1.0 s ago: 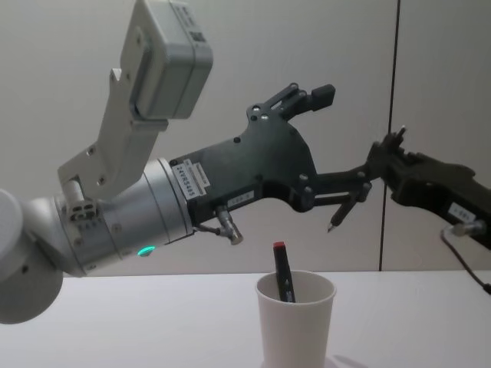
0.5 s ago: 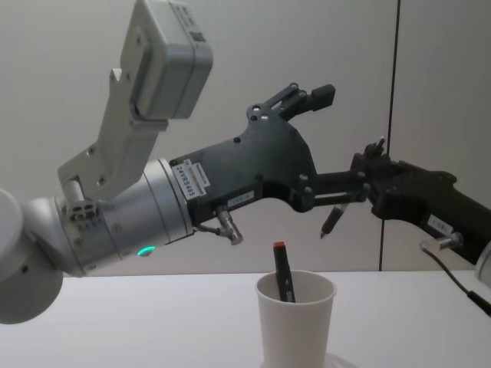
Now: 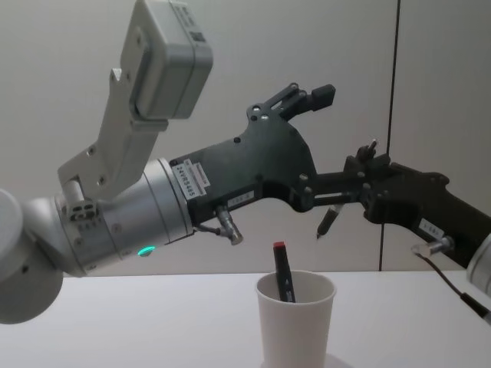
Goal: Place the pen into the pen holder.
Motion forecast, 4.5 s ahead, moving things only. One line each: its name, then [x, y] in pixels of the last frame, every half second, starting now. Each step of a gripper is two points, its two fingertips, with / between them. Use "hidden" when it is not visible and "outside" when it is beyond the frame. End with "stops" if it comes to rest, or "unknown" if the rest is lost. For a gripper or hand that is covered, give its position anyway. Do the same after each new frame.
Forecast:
black ballpoint pen: [346, 189] [348, 190] [351, 194] [348, 198] [344, 199] [341, 204] [338, 212] [335, 219] [337, 246] [307, 289]
right gripper: [347, 169]/[359, 163] [349, 170]/[362, 164] [352, 174]/[364, 167] [348, 179]/[359, 172] [342, 181]/[353, 175] [339, 187]/[349, 181] [337, 195]/[346, 188] [335, 202]/[344, 195] [333, 202]/[347, 198] [333, 203]/[362, 194]

